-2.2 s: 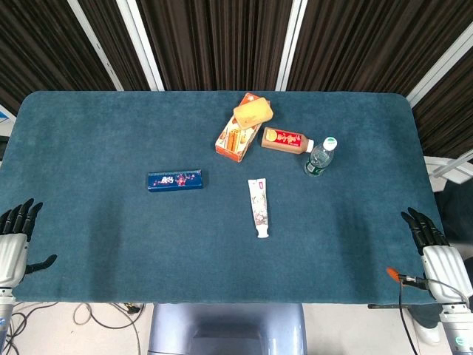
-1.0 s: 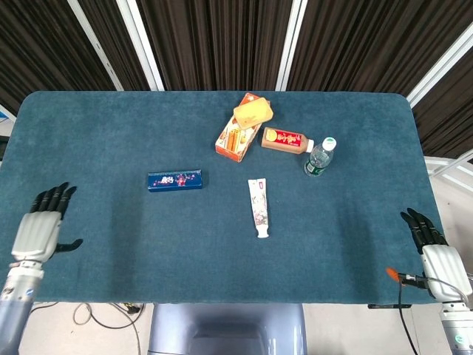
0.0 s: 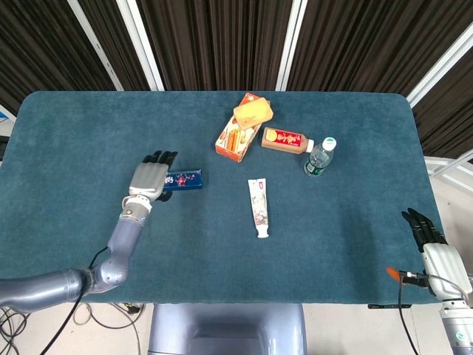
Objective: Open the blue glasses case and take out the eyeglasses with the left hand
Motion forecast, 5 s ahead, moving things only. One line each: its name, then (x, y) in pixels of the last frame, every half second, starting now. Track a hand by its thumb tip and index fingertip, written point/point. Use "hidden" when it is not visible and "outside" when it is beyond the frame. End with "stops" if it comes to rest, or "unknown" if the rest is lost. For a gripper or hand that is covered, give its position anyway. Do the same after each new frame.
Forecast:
blue glasses case: (175, 180) (175, 180) (170, 185) (150, 199) (134, 212) stops
left robot hand: (171, 192)/(177, 152) (191, 191)/(203, 163) (195, 197)/(210, 175) (171, 212)/(185, 189) (140, 223)/(154, 191) (127, 221)/(137, 175) (115, 223)/(124, 178) (115, 221)/(124, 180) (117, 221)/(126, 182) (118, 220)/(127, 183) (119, 218)/(128, 185)

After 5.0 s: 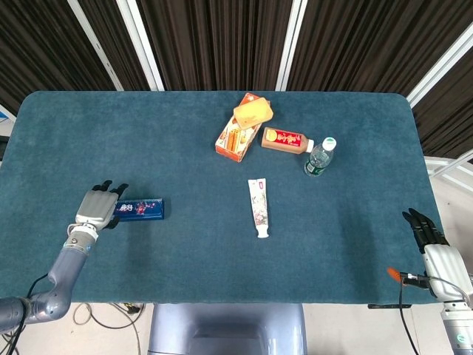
blue glasses case: (135, 210) (135, 206) (134, 203) (134, 199) (135, 195) (135, 195) (133, 196) (129, 208) (132, 228) (140, 237) (140, 237)
wire-frame eyeglasses: hidden hidden (136, 205) (136, 205) (136, 205) (136, 205) (136, 206) (137, 213) (142, 222) (147, 225) (147, 225)
left robot hand: (119, 217)/(128, 185) (118, 211)/(126, 178) (118, 201)/(122, 167) (118, 192)/(120, 157) (110, 200)/(113, 164) (102, 221)/(108, 187) (105, 234)/(112, 204) (113, 251)/(122, 225) (136, 263)/(147, 238) (153, 250)/(163, 225) (142, 224)/(153, 193)

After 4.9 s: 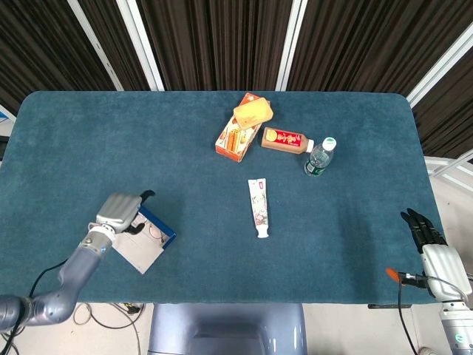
left robot hand: (143, 224)/(154, 194) (136, 225)/(146, 193) (120, 234)/(128, 206) (112, 243)/(120, 216) (113, 241)/(121, 217) (126, 226)/(129, 211) (136, 226)/(138, 212) (139, 226)/(141, 214) stops

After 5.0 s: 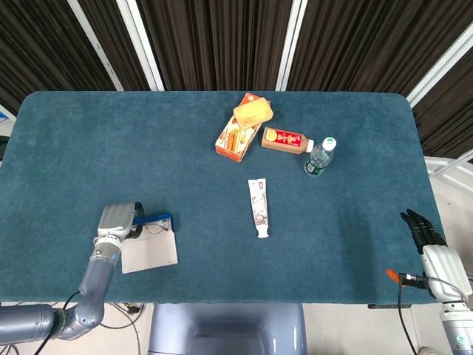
blue glasses case: (147, 243) (145, 235) (138, 227) (130, 228) (129, 228) (128, 234) (124, 231) (122, 230) (120, 226) stops
wire-frame eyeglasses: (143, 229) (142, 221) (136, 215) (129, 225) (127, 229) (126, 235) (122, 233) (120, 240) (118, 248) stops
left robot hand: (141, 225)/(143, 217) (139, 217)/(141, 209) (133, 212)/(136, 203) (127, 212)/(130, 203) (124, 212)/(127, 203) (124, 217)/(127, 208) (120, 214)/(123, 205) (117, 214)/(121, 205) (113, 212)/(116, 197) (110, 215)/(112, 193) (115, 231)/(116, 213)

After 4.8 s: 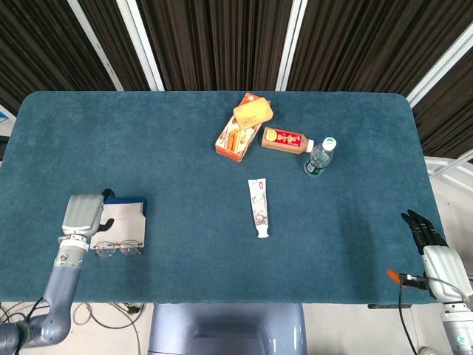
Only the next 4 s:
wire-frame eyeglasses: (118, 248) (118, 248) (118, 248) (118, 248) (118, 248) (123, 245) (146, 234) (174, 226) (186, 224)
left robot hand: (113, 220)/(114, 197) (117, 248)/(118, 237) (117, 248)/(117, 240) (117, 248)/(117, 241) (117, 248)/(118, 243) (123, 245)/(124, 241) (145, 233)/(146, 228) (171, 231)/(173, 219) (165, 229)/(167, 204)

